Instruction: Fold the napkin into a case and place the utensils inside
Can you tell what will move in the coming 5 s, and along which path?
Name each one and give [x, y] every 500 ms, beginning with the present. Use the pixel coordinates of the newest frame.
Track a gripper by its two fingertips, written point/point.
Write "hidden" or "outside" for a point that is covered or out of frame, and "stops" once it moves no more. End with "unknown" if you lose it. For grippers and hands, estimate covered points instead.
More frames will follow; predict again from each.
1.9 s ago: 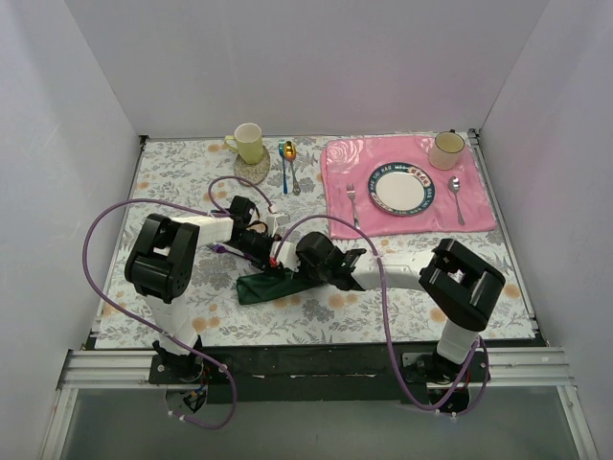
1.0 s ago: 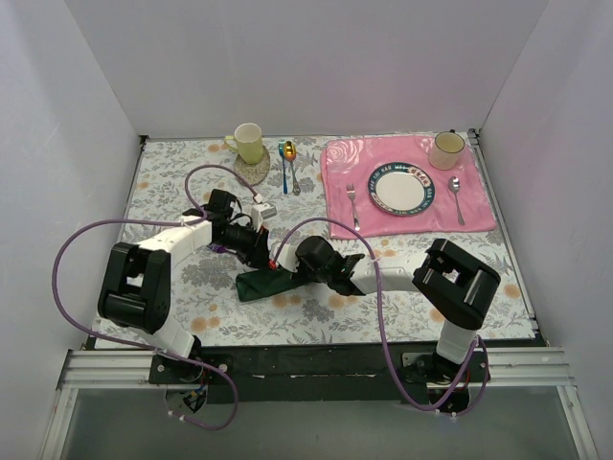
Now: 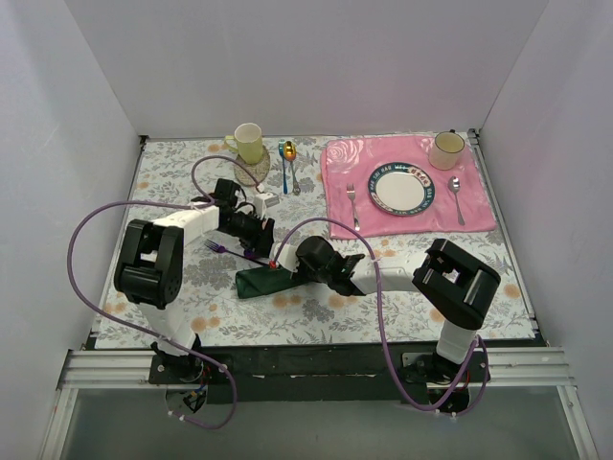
dark green napkin: [283, 279] [283, 279] [283, 279] [283, 279] [283, 279] [283, 279] [283, 279] [282, 279] [286, 266] [291, 260] [291, 273]
robot's left gripper: [272, 252]/[279, 258] [280, 261]/[287, 266] [284, 268]/[286, 269] [285, 268]/[286, 269] [285, 268]/[286, 269] [285, 269]/[286, 270] [285, 270]/[287, 270] [286, 270]/[287, 271] [281, 244]/[283, 246] [294, 270]/[295, 273] [297, 270]/[298, 273]
robot's right gripper: [307, 262]/[307, 262] [307, 262]/[307, 262] [307, 262]/[307, 262] [299, 270]/[304, 256] [311, 252]/[313, 251] [314, 278]/[315, 277] [308, 261]/[310, 261] [313, 269]/[316, 270] [316, 234]/[322, 232] [331, 219]/[340, 215] [318, 238]/[326, 230]

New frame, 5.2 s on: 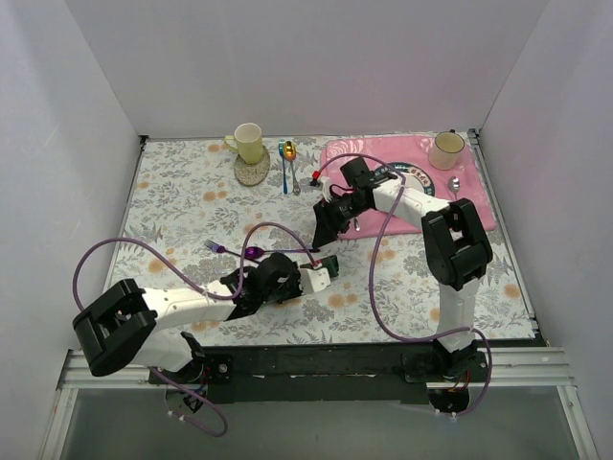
dark green napkin: [292, 277] [296, 283] [294, 300] [292, 309] [294, 311] [299, 311] [301, 308] [301, 308] [301, 308] [301, 306] [308, 289]
robot's left gripper: [298, 278]/[299, 281] [297, 284]/[300, 295] [292, 279]/[296, 294] [250, 259]/[258, 273] [268, 286]/[273, 300] [278, 296]/[279, 298] [281, 284]/[283, 292] [267, 274]/[272, 292] [261, 269]/[268, 288] [255, 264]/[264, 282] [254, 264]/[263, 280]
robot's right gripper: [312, 247]/[318, 241] [319, 286]/[323, 281] [317, 298]/[321, 291] [318, 308]/[321, 297] [320, 310]/[321, 297] [324, 311]/[326, 298] [326, 311]/[329, 289] [314, 297]/[318, 273] [296, 293]/[301, 277] [297, 297]/[300, 288] [303, 279]/[303, 279]

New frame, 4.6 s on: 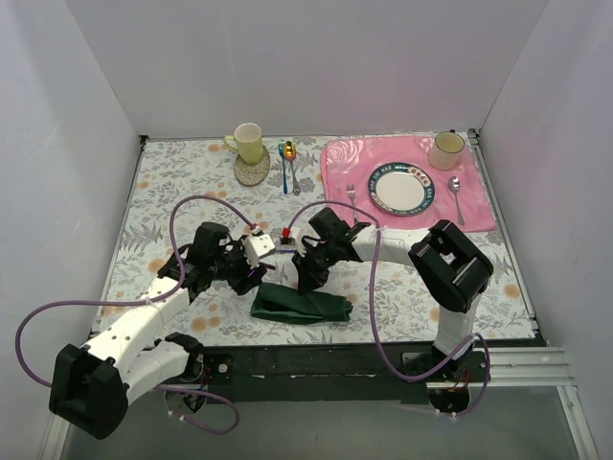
dark green napkin: [301, 305] [311, 283] [319, 281] [319, 281] [318, 280] stops
purple spoon: [281, 252] [281, 252] [281, 252] [281, 252] [282, 249] [283, 244] [283, 244] [283, 244] [283, 244] [267, 226] [262, 213]
robot's left gripper: [253, 264]/[262, 281] [255, 265]/[265, 280] [264, 258]/[274, 268] [287, 272]/[291, 274] [292, 259]/[297, 262] [250, 228]/[263, 229] [239, 237]/[250, 236] [245, 247]/[253, 245] [248, 245]/[250, 243] [229, 228]/[231, 227] [227, 198]/[228, 198]
robot's right gripper: [298, 292]/[298, 292] [309, 271]/[309, 271] [315, 276]/[322, 263] [325, 267]/[327, 262] [331, 300]/[333, 296] [314, 283]/[319, 271] [307, 230]/[315, 217] [312, 228]/[322, 215] [315, 225]/[326, 212] [315, 219]/[327, 203] [305, 209]/[314, 188]

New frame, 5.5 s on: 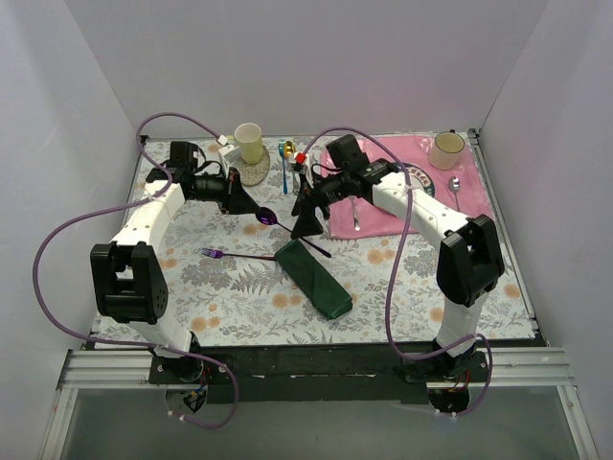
dark green napkin: [314, 279] [314, 279] [314, 279] [314, 279] [314, 279] [314, 279] [314, 280] [313, 282] [313, 285] [314, 291] [314, 291]
purple spoon: [292, 232] [294, 235] [295, 240] [296, 242] [293, 244] [286, 249] [285, 254] [293, 263] [301, 277] [306, 291] [306, 288]
robot's left gripper: [260, 209]/[261, 210] [264, 210]/[264, 211] [252, 220]/[258, 220] [267, 215]/[270, 215] [267, 224]/[268, 224] [263, 229]/[265, 229] [260, 228]/[261, 228] [275, 238]/[276, 238] [285, 252]/[286, 252] [286, 267]/[289, 267] [227, 212]/[237, 209]
robot's right gripper: [290, 235]/[292, 215] [291, 243]/[291, 242] [295, 257]/[295, 257] [289, 247]/[289, 247] [301, 246]/[307, 238] [334, 288]/[335, 286] [332, 305]/[332, 303] [329, 306]/[329, 303] [330, 307]/[330, 304] [331, 307]/[331, 303] [324, 301]/[324, 288]

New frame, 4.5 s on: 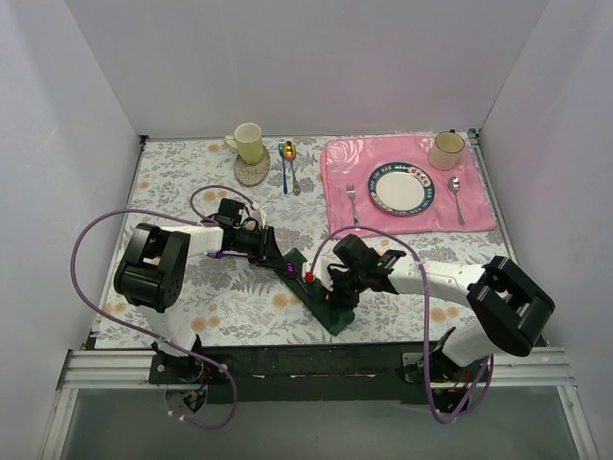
purple fork: [239, 255] [239, 255] [239, 255] [239, 255] [222, 229] [206, 203] [236, 217] [279, 244] [283, 247] [285, 248] [292, 257]
robot's left gripper: [286, 267]/[289, 267] [227, 212]/[236, 209] [186, 251]/[196, 243] [201, 258]/[207, 250] [208, 253]/[210, 250] [172, 197]/[173, 196] [224, 205]/[224, 205] [258, 216]/[259, 216] [273, 227]/[274, 227] [264, 220]/[265, 220] [272, 230]/[273, 230]
robot's right gripper: [331, 307]/[331, 303] [324, 301]/[324, 288] [317, 287]/[319, 268] [321, 280]/[326, 262] [323, 277]/[328, 261] [326, 273]/[333, 253] [344, 288]/[350, 261] [359, 309]/[358, 295] [353, 317]/[353, 316] stops

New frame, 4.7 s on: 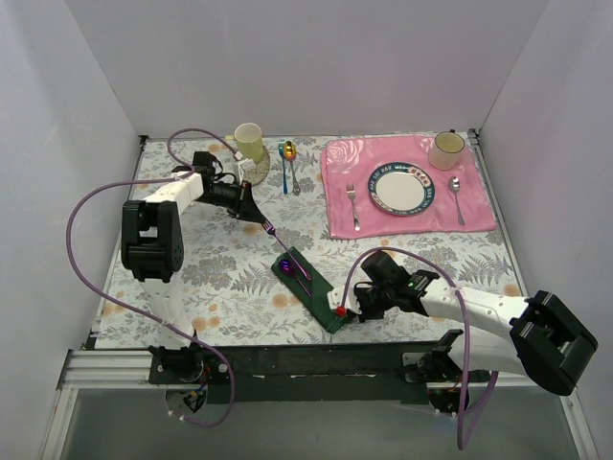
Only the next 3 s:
purple fork: [286, 249] [297, 264] [308, 279] [312, 285] stops
robot's left gripper: [266, 221]/[267, 221] [279, 241]/[280, 241] [290, 251]/[291, 251] [295, 257]/[296, 257] [287, 244]/[294, 247] [259, 204]/[279, 214] [192, 199]/[218, 193]
robot's right gripper: [351, 315]/[351, 315] [350, 314]/[350, 314] [348, 313]/[348, 313] [348, 313]/[348, 313] [350, 313]/[349, 311] [361, 319]/[357, 288] [371, 238]/[389, 216]

